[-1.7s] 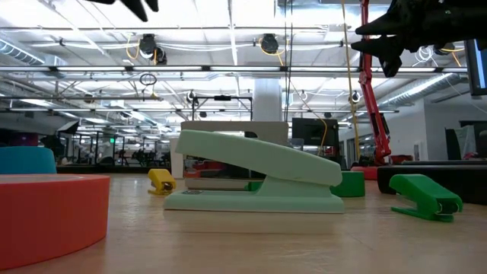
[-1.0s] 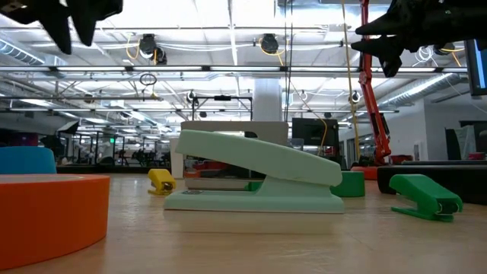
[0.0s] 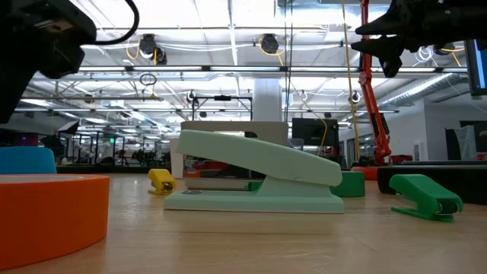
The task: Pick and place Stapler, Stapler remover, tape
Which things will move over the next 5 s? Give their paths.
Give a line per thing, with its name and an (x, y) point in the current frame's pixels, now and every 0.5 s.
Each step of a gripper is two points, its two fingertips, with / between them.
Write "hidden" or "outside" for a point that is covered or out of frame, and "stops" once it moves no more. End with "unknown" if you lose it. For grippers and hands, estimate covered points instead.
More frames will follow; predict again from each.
blue tape roll: (18, 167) (18, 167) (18, 167) (18, 167) (16, 166) (37, 119) (118, 64) (211, 32) (227, 27) (263, 35) (289, 34)
robot's left gripper: outside/(2, 126) outside/(4, 140) outside/(10, 146) outside outside outside (122, 78)/(128, 73) (209, 50)/(212, 45) (227, 43)/(229, 39) (261, 49)/(263, 45) (289, 53)/(291, 50)
robot's right gripper: (356, 33)/(352, 47) (356, 33)/(352, 47) (356, 33)/(352, 47) (356, 33)/(352, 47) (356, 33)/(352, 47) (356, 33)/(352, 47) (355, 31)/(351, 44) (340, 13)/(334, 30) (316, 15)/(309, 37) (306, 12)/(298, 36) (303, 17)/(297, 41)

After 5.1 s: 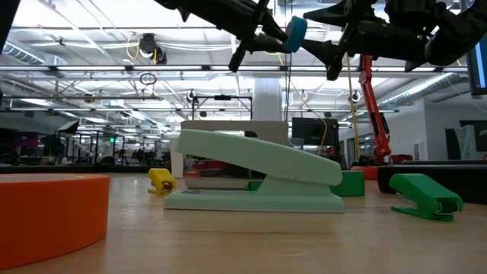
blue tape roll: (294, 34) (294, 37) (295, 38) (296, 34) (296, 33) (296, 33) (295, 39) (291, 56) (284, 67) (265, 86) (259, 113)
robot's left gripper: (292, 48)/(294, 44) (290, 51)/(293, 47) (291, 51)/(293, 48) (291, 49)/(294, 45) (292, 48)/(294, 44) (290, 52)/(296, 42) (257, 69)/(266, 53) (205, 88)/(215, 80) (178, 87)/(186, 78) (156, 84)/(162, 74) (154, 85)/(159, 75)
robot's right gripper: (303, 18)/(297, 42) (303, 20)/(298, 39) (303, 20)/(298, 36) (302, 14)/(299, 26) (300, 18)/(299, 22) (300, 18)/(299, 22) (298, 29)/(298, 32) (292, 45)/(292, 47) (280, 58)/(281, 60) (261, 81)/(262, 83) (253, 108)/(255, 109)

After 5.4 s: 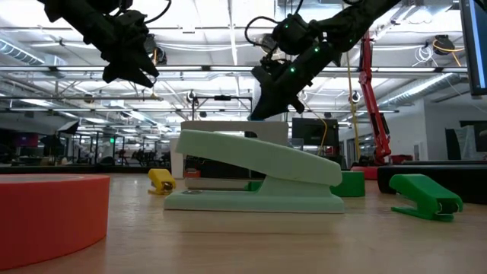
robot's left gripper: (154, 85)/(159, 75) (154, 85)/(159, 76) (154, 85)/(159, 76) (154, 85)/(159, 75) (154, 85)/(159, 75) (154, 85)/(159, 75) (154, 85)/(159, 75) (155, 83)/(160, 71) (155, 80)/(159, 67) (155, 79)/(160, 66) (154, 77)/(159, 63)
robot's right gripper: (255, 118)/(256, 119) (260, 127)/(261, 128) (267, 145)/(269, 146) (268, 154)/(269, 155) (266, 154)/(268, 154) (266, 154)/(270, 155) (268, 114)/(271, 117) (368, 76)/(369, 81) (466, 47)/(460, 55) outside/(475, 120) outside

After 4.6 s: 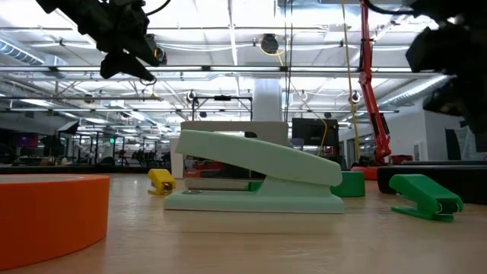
yellow tape roll: hidden hidden hidden hidden (485, 155) hidden hidden (337, 17) (301, 52) (271, 88) (269, 109)
robot's right gripper: outside/(482, 135) outside outside/(483, 168) outside/(477, 175) outside outside (430, 11)/(426, 17) (322, 30)/(321, 33) (290, 63)/(291, 64) (274, 90)/(276, 91) (278, 113)/(279, 113)

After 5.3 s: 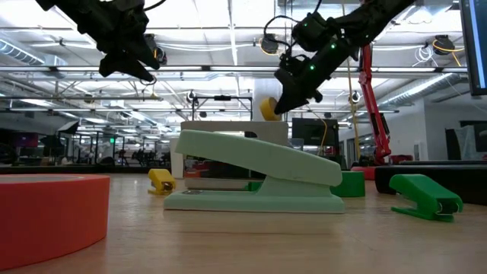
robot's left gripper: (154, 79)/(160, 68) (154, 79)/(160, 68) (154, 80)/(160, 69) (154, 80)/(160, 69) (154, 80)/(160, 69) (154, 80)/(160, 68) (154, 80)/(160, 68) (154, 80)/(161, 68) (152, 73)/(157, 57) (101, 49)/(102, 18) (102, 34)/outside
robot's right gripper: (276, 112)/(277, 112) (270, 136)/(271, 136) (269, 149)/(270, 150) (273, 150)/(275, 151) (269, 149)/(275, 150) (268, 93)/(269, 98) (313, 50)/(307, 58) (329, 34)/(321, 45) (342, 31)/(336, 44) (354, 28)/(347, 38) (382, 9)/(374, 18)

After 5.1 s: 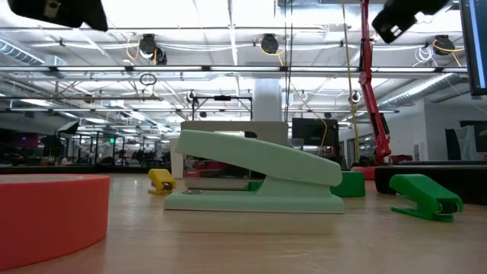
orange tape roll: (30, 219) (30, 219) (30, 219) (31, 217) (33, 212) (128, 98) (260, 9) (316, 2) (323, 3) stops
robot's left gripper: (106, 31)/outside outside outside/(21, 93) outside outside (56, 132)/(64, 129) (258, 9)/(262, 6) (307, 9)/(309, 6) (308, 18)/(310, 15) (311, 14)/(313, 11) (311, 14)/(312, 11)
robot's right gripper: (392, 11)/(383, 20) (421, 3)/(410, 12) (423, 2)/(411, 12) (423, 2)/(411, 12) (422, 2)/(411, 12) (422, 2)/(411, 12) outside outside outside/(331, 7) outside/(326, 14) outside/(323, 10)

